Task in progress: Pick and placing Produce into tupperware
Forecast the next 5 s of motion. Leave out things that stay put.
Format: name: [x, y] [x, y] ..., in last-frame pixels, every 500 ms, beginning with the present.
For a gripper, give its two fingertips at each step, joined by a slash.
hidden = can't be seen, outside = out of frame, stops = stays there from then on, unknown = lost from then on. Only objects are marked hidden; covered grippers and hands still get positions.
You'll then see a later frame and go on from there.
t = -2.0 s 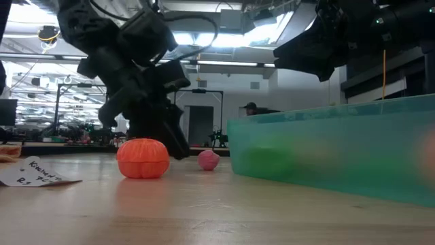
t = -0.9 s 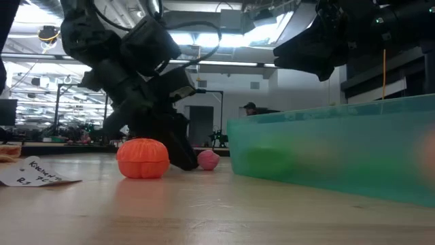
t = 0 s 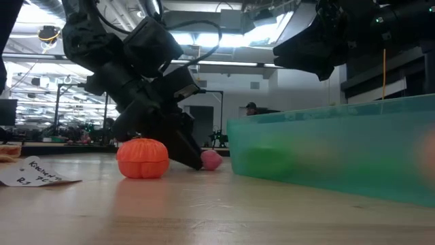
small pink toy fruit: [211, 160] [214, 160] [218, 160] [219, 160] [219, 159] [216, 148] [212, 121] [221, 82] [235, 47] [253, 47] [279, 76]
robot's left gripper: [206, 165]/[201, 168] [208, 164]/[205, 168] [216, 158]/[213, 161] [216, 166]/[213, 170] [218, 164]/[216, 167] [217, 166]/[217, 166] [206, 138]/[205, 138] [220, 92]/[220, 92] [234, 50]/[234, 50] [250, 42]/[249, 42] [276, 79]/[275, 79]
robot's right gripper: [273, 53]/[273, 63] [273, 52]/[273, 62] [273, 52]/[273, 62] [273, 52]/[273, 61] [273, 52]/[273, 61] [273, 52]/[273, 61] [274, 55]/[274, 64] [292, 36]/[288, 46] [321, 20]/[311, 31] [327, 28]/[317, 38] [350, 41]/[338, 51]

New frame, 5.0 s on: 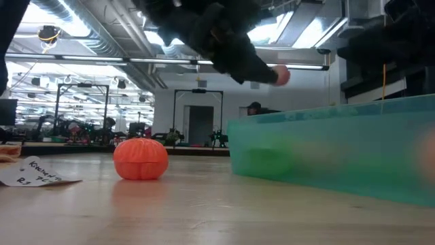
small pink toy fruit: [279, 76] [281, 101] [289, 119] hidden hidden hidden hidden hidden hidden hidden hidden
robot's left gripper: [276, 79]/[275, 79] [274, 106]/[274, 106] [284, 122]/[284, 122] [293, 127]/[290, 128] [284, 97]/[279, 95] [244, 64]/[240, 59] [169, 72]/[165, 70] [139, 104]/[136, 103] [146, 106]/[139, 104] [151, 107]/[130, 104] [154, 94]/[131, 86]
robot's right gripper: [350, 41]/[338, 51] [351, 51]/[339, 60] [351, 51]/[339, 60] [351, 52]/[339, 61] [351, 54]/[339, 63] [351, 51]/[339, 60] [350, 45]/[338, 55] [350, 40]/[338, 51] stops

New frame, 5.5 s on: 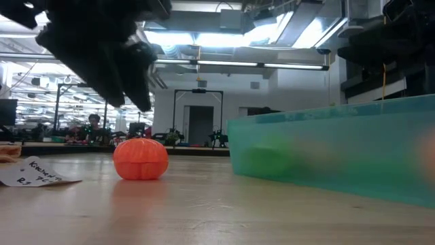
orange toy tangerine: [141, 159] [141, 159] [141, 159] [141, 159] [141, 159] [142, 159] [142, 159] [157, 123] [184, 91] [211, 76] [225, 69]
robot's left gripper: [147, 109]/[121, 103] [148, 127]/[121, 129] [149, 125]/[125, 124] [144, 165]/[117, 176] [158, 167]/[138, 177] [156, 171]/[137, 181] [157, 169]/[144, 177] [168, 138]/[157, 140] [191, 102]/[185, 100] [219, 84]/[218, 84] [232, 76]/[231, 78]
robot's right gripper: [350, 40]/[338, 51] [349, 49]/[337, 60] [348, 51]/[337, 62] [348, 51]/[337, 62] [348, 51]/[337, 62] [348, 51]/[337, 62] [348, 51]/[337, 62] [348, 49]/[337, 63] [347, 38]/[336, 55] [323, 39]/[317, 68] [275, 32]/[276, 66]

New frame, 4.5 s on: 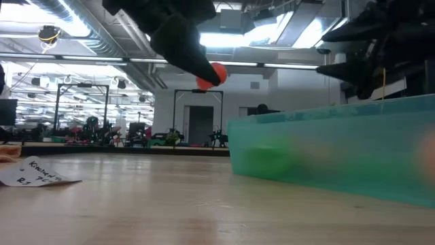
orange toy tangerine: [211, 76] [225, 69] [224, 70] [223, 70] [223, 70] [224, 70] [224, 70] [224, 70] [223, 69] stops
robot's left gripper: [219, 84]/[218, 84] [232, 76]/[231, 78] [233, 74]/[233, 77] [230, 77]/[228, 81] [231, 76]/[230, 80] [232, 75]/[230, 79] [231, 75]/[230, 79] [232, 75]/[230, 79] [231, 75]/[230, 79] [231, 74]/[228, 78] [225, 63]/[221, 67]
robot's right gripper: [323, 39]/[317, 68] [275, 32]/[276, 66] [231, 42]/[238, 75] [221, 53]/[232, 83] [219, 47]/[229, 80] [217, 51]/[227, 83] [215, 54]/[223, 82] [215, 53]/[222, 80] [216, 58]/[221, 77] [216, 56]/[220, 73] [215, 50]/[218, 67]

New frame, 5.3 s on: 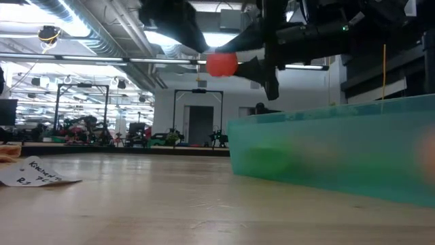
orange toy tangerine: [222, 65] [243, 50] [271, 40] [319, 47] [367, 63] [414, 99] hidden hidden hidden hidden hidden
curved peach-colored toy food: [431, 158] [431, 158] [431, 158] [431, 158] [431, 158] [431, 158] [431, 157] [431, 156] [416, 157] [403, 159] [405, 159]
robot's left gripper: [210, 49]/[206, 52] [182, 42]/[177, 39] [172, 38]/[166, 28] [169, 22]/[161, 7] [169, 24]/[161, 7] [168, 25]/[161, 8] [168, 25]/[161, 8] [168, 27]/[161, 11] [168, 27]/[161, 11] [155, 4]/outside [125, 13]/outside
robot's right gripper: [216, 54]/[219, 71] [224, 43]/[224, 59] [265, 30]/[261, 43] [317, 40]/[307, 52] [364, 55]/[348, 69] [425, 83]/[403, 100] outside outside outside/[423, 143] [375, 10]/[346, 53] outside

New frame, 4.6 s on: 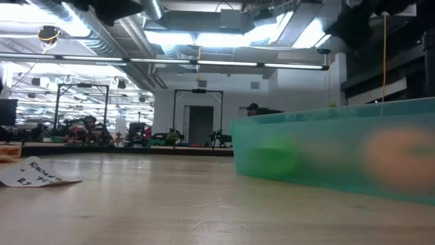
robot's left gripper: [146, 8]/outside [120, 22]/[110, 9] [117, 47]/[104, 36] [118, 55]/[104, 46] [124, 67]/[117, 61] stops
robot's right gripper: outside/[331, 36] outside outside outside/[268, 2] [240, 7]/[236, 25] [262, 29]/[261, 41] [275, 55]/[275, 63] [300, 40]/[295, 49] [348, 21]/[328, 36] [374, 23]/[347, 39] [376, 30]/[347, 44]

